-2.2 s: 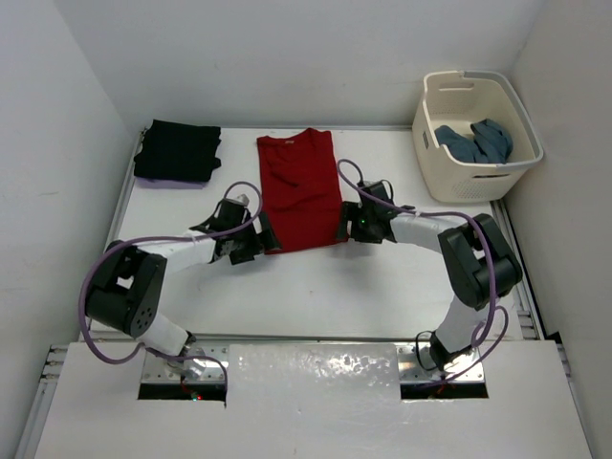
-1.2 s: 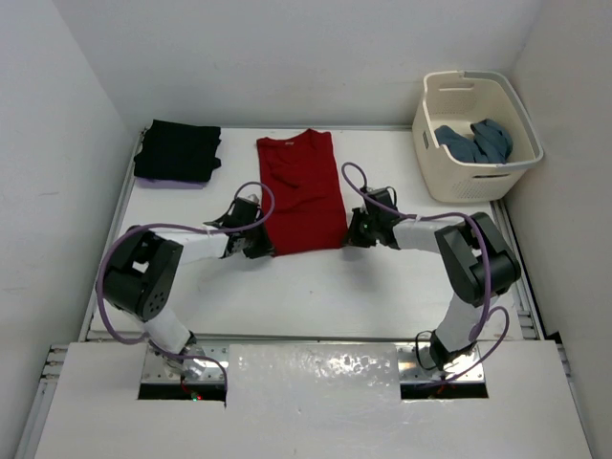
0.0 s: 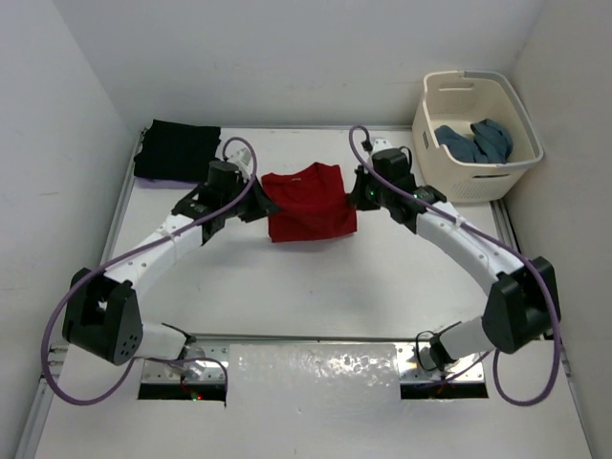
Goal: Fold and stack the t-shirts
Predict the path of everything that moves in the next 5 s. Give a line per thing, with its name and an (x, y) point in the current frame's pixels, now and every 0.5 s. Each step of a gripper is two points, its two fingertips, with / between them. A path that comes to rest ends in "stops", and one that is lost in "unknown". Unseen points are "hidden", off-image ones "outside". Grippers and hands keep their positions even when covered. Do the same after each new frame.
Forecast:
red t-shirt: (309, 204) (308, 198) (307, 194) (307, 194) (307, 193) (308, 190) stops
robot's left gripper: (278, 210)/(280, 209) (272, 189)/(274, 188) (272, 175)/(273, 175) (261, 175)/(284, 163) (265, 160)/(289, 150) (279, 169)/(301, 159) (275, 164)/(297, 154) (265, 141)/(290, 132) (261, 181)/(287, 172) (257, 185)/(284, 175) (259, 198)/(284, 189)
robot's right gripper: (351, 197)/(352, 197) (343, 165)/(344, 164) (338, 156)/(339, 156) (321, 156)/(346, 159) (313, 155)/(340, 155) (306, 159)/(330, 163) (316, 150)/(338, 155) (323, 131)/(349, 132) (318, 192)/(339, 197) (320, 189)/(341, 193) (339, 185)/(365, 182)

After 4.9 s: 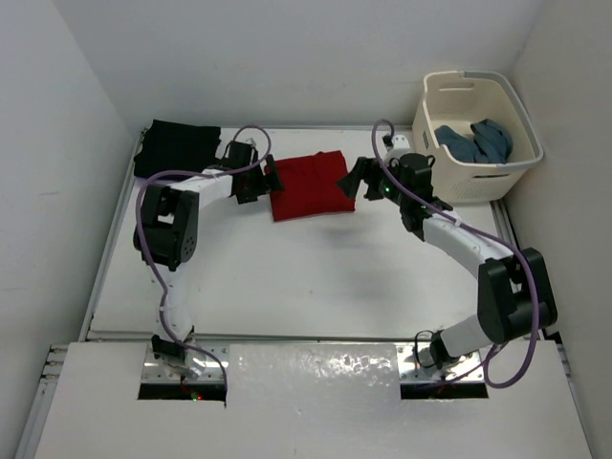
red t-shirt: (310, 186) (310, 186) (300, 183) (254, 170) (206, 150) (203, 141) (195, 136) (185, 136) (183, 141) (180, 146) (179, 148)
robot's left gripper: (258, 198)/(284, 188) (277, 184)/(287, 181) (273, 182)/(275, 182) (229, 140)/(231, 141) (195, 118)/(197, 119) (189, 106)/(191, 108) (179, 104)/(181, 105) (168, 115)/(170, 116) (149, 126)/(151, 126) (122, 112)/(156, 115) (141, 96)/(178, 88)
robot's right gripper: (338, 181)/(364, 179) (346, 199)/(374, 197) (353, 204)/(383, 201) (366, 210)/(398, 205) (370, 210)/(403, 205) (371, 210)/(404, 205) (368, 215)/(399, 210) (364, 218)/(395, 213) (364, 219)/(395, 214) (365, 220)/(396, 215) (379, 183)/(415, 179)

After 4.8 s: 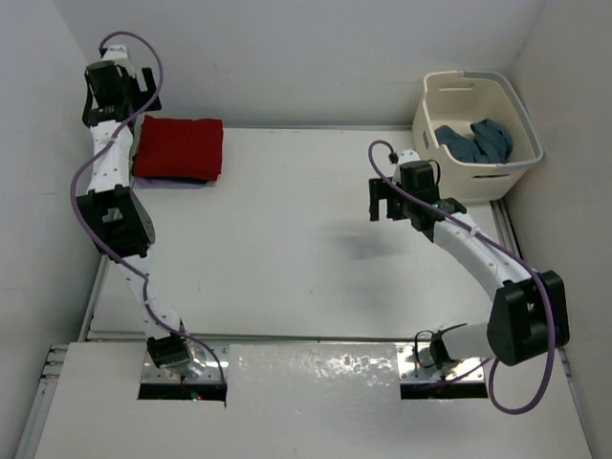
blue-grey t-shirt: (476, 143) (476, 143) (476, 143) (476, 143) (473, 141) (428, 138) (376, 143) (366, 175) (356, 207) (350, 227) (350, 228)
robot's left gripper: (122, 100)/(157, 97) (199, 148)/(233, 141) (174, 165)/(211, 154) (182, 166)/(218, 158) (186, 164)/(222, 157) (187, 167)/(222, 157) (198, 201)/(227, 185) (226, 249)/(252, 236) (275, 198)/(303, 191) (304, 198)/(324, 193) (311, 198)/(313, 197)
robot's right gripper: (372, 208)/(405, 204) (400, 145)/(438, 145) (437, 101)/(472, 106) (472, 143)/(502, 149) (482, 148)/(483, 148) (446, 39)/(448, 39) (391, 134)/(420, 132) (403, 228)/(440, 229) (355, 261)/(387, 250) (325, 230)/(356, 222) (342, 217)/(343, 216)

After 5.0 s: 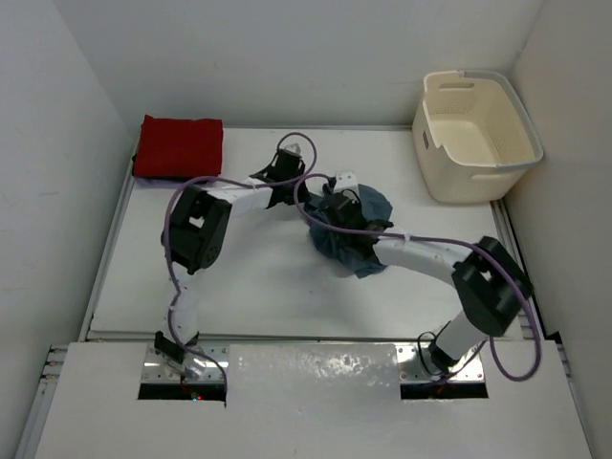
blue-grey t-shirt: (350, 228) (325, 208) (304, 224) (307, 225) (318, 221) stops
robot's left gripper: (309, 198)/(310, 198) (231, 156)/(233, 156) (174, 160)/(175, 159) (208, 190)/(236, 176) (206, 207)/(236, 190) (194, 293)/(221, 270) (204, 282)/(218, 271) (213, 269)/(216, 267) (215, 269)/(217, 268) (215, 272)/(216, 271) (215, 262)/(216, 261)
robot's right gripper: (345, 216)/(346, 216) (443, 197)/(444, 197) (463, 182)/(464, 182) (423, 194)/(439, 193) (406, 215)/(440, 217) (396, 272)/(427, 282) (392, 273)/(422, 283) (388, 278)/(419, 285) (387, 269)/(414, 279) (393, 272)/(408, 280) (398, 275)/(399, 275)

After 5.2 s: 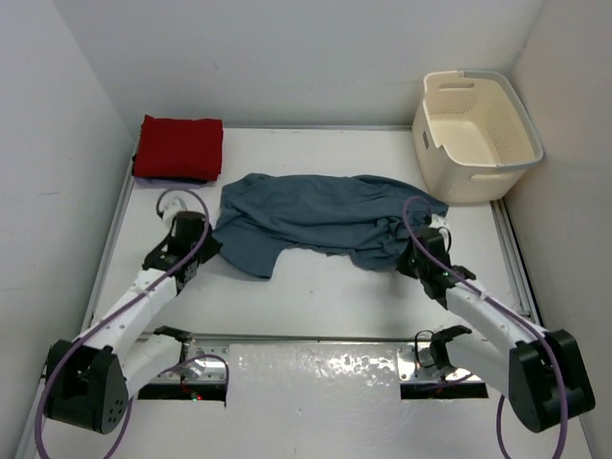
blue-grey t-shirt: (320, 220) (306, 204) (241, 233) (284, 263) (310, 258) (307, 231) (301, 202) (279, 236) (303, 259) (315, 258) (312, 249)
robot's left gripper: (215, 242)/(216, 241) (149, 136)/(150, 135) outside (86, 28)/(88, 27) (243, 131)/(245, 131) (246, 135)/(248, 135) (139, 97)/(141, 96) outside (108, 75)/(111, 74) (229, 146)/(231, 145) (241, 137)/(243, 136)
robot's right gripper: (398, 260)/(398, 260) (453, 162)/(454, 163) (575, 146)/(577, 146) (488, 130)/(490, 130) (418, 187)/(418, 187) (412, 173)/(412, 173) (490, 149)/(492, 149) outside (493, 136)/(494, 136) (418, 181)/(418, 181) (414, 163)/(414, 163)

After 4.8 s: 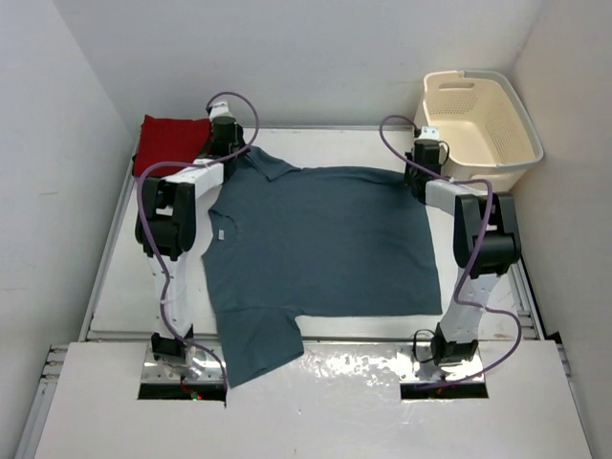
blue-grey t-shirt: (312, 249) (312, 250) (312, 257) (312, 264) (312, 267) (312, 268) (312, 268) (312, 267) (310, 256) (310, 249) (310, 248)
robot's left gripper: (239, 142)/(240, 142) (236, 151)/(237, 151) (225, 189)/(227, 189) (217, 216)/(219, 215) (220, 248)/(221, 247) (210, 275)/(233, 257) (225, 219)/(251, 201) (231, 216)/(256, 198) (221, 217)/(245, 197) (227, 195)/(250, 176) (235, 186)/(264, 172)
robot's right gripper: (414, 173)/(414, 173) (416, 170)/(416, 170) (423, 175)/(423, 176) (425, 186)/(426, 187) (427, 200)/(428, 200) (418, 217)/(440, 218) (389, 204)/(421, 205) (385, 211)/(415, 212) (387, 208)/(417, 210) (389, 195)/(418, 197) (380, 187)/(412, 184)

